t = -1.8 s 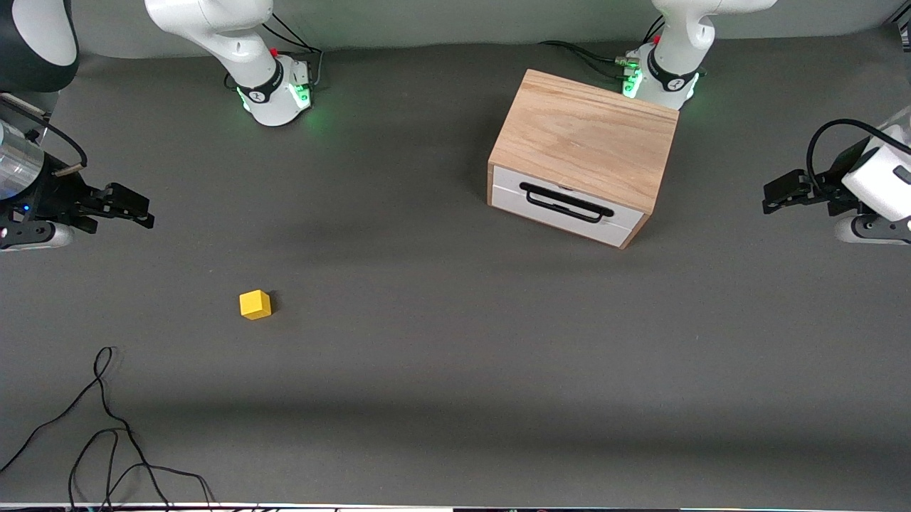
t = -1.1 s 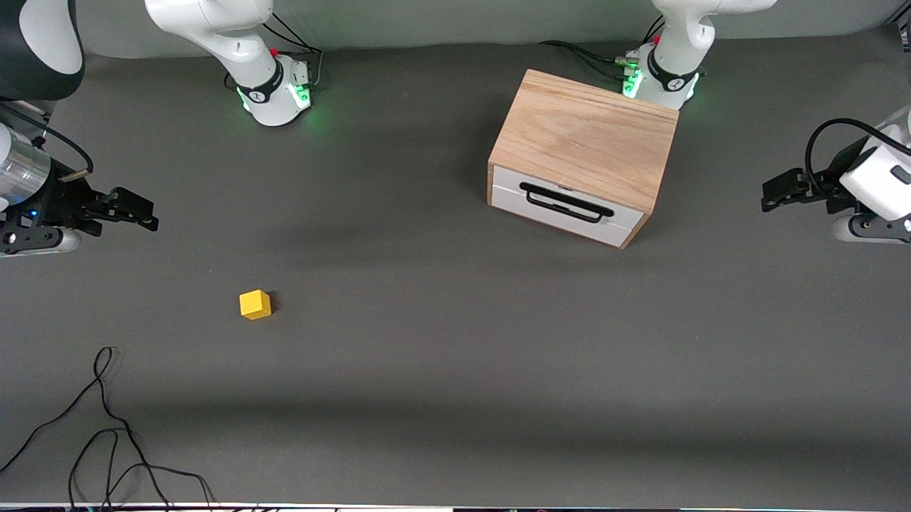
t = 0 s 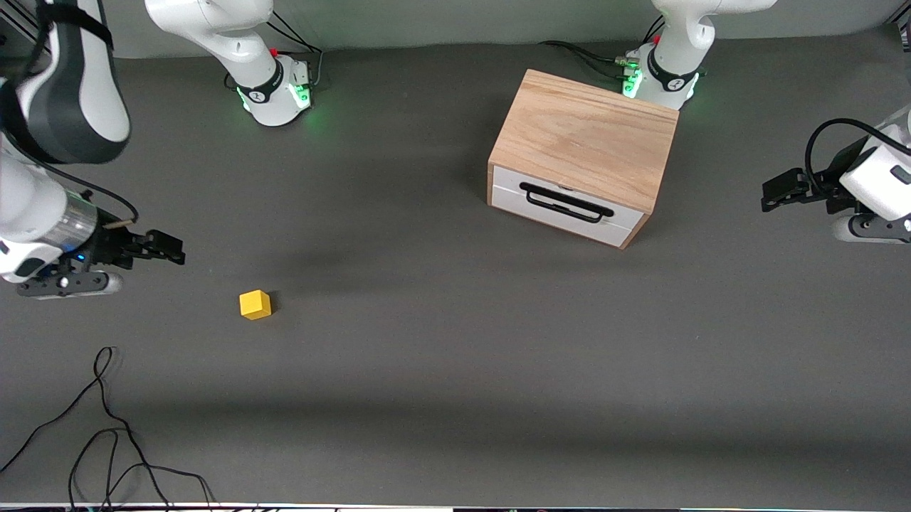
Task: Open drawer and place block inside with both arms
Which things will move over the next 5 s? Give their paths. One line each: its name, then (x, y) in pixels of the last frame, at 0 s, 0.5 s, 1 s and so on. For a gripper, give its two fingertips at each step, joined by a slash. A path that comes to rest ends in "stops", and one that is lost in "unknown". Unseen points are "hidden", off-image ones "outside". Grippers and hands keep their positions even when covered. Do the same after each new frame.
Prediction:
yellow cube block: (255, 304) (255, 304) (255, 304) (255, 304) (255, 304) (255, 304) (255, 304) (256, 305) (251, 308) (233, 310) (214, 311)
robot's left gripper: (766, 206)/(827, 207) (720, 216)/(778, 210) (607, 235)/(651, 207) (563, 225)/(589, 183) (555, 215)/(576, 172) (556, 228)/(572, 187) (556, 232)/(571, 193) (552, 236)/(565, 198) (550, 241)/(563, 204) (551, 247)/(564, 210) (548, 258)/(560, 221)
robot's right gripper: (135, 265)/(182, 261) (174, 275)/(217, 271) (204, 297)/(244, 291) (224, 308)/(261, 303) (239, 310)/(275, 304) (241, 310)/(276, 304) (243, 310)/(275, 304) (249, 311)/(270, 307) (243, 313)/(265, 309) (229, 316)/(251, 312) (207, 315)/(231, 311)

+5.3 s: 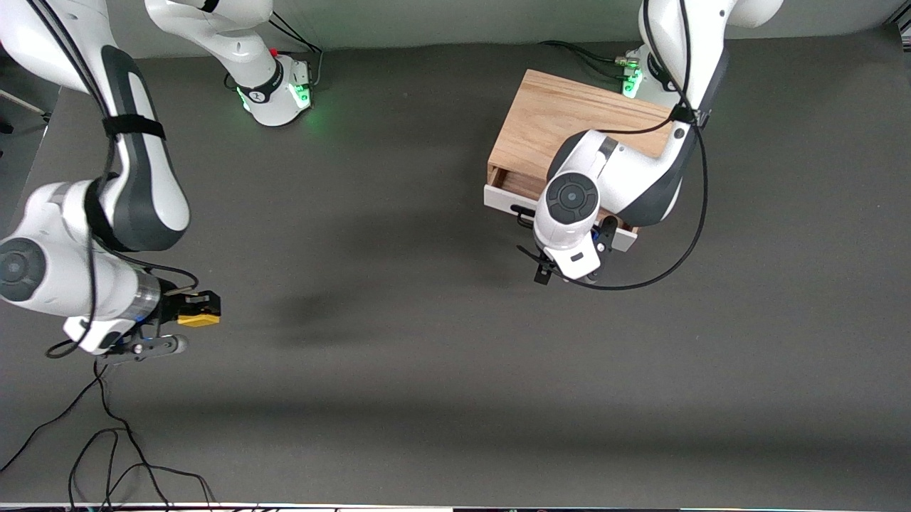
yellow cube block: (199, 310) (179, 303) (172, 291) (200, 281) (256, 268) (335, 258) (437, 234) hidden hidden (532, 221) (531, 223)
white-fronted wooden drawer with black handle: (569, 191) (564, 207) (560, 217) (557, 227) stops
robot's left gripper: (544, 271)/(556, 234) (537, 292)/(550, 254) (533, 302)/(546, 264) (527, 319)/(540, 280) (536, 347)/(550, 306) (643, 349)/(670, 308) (755, 297)/(803, 272) (794, 252)/(852, 245) (799, 220)/(861, 221) (786, 212)/(846, 212) (774, 206)/(835, 207)
robot's right gripper: (191, 316)/(217, 311) (171, 309)/(199, 303) (161, 295)/(189, 290) (193, 285)/(222, 282) (242, 270)/(270, 270) (325, 258)/(353, 261) (431, 240)/(459, 239) (513, 215)/(539, 213) (521, 216)/(546, 215) (518, 221)/(541, 221) (516, 222)/(546, 222)

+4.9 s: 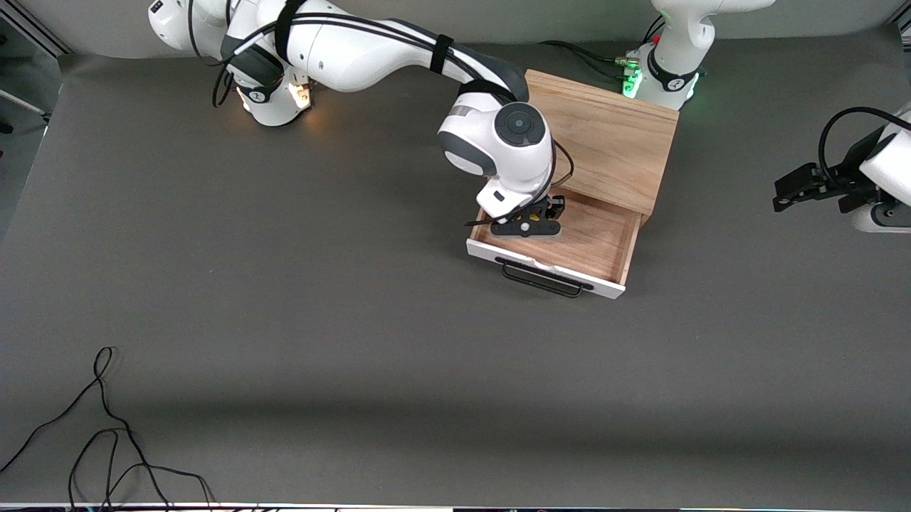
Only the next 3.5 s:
robot's right gripper: (517, 223)/(541, 223) (515, 220)/(559, 220) (417, 243)/(468, 251) (261, 270)/(314, 281) (143, 294)/(193, 306) (86, 282)/(139, 291) (72, 270)/(127, 276) (68, 272)/(123, 275)

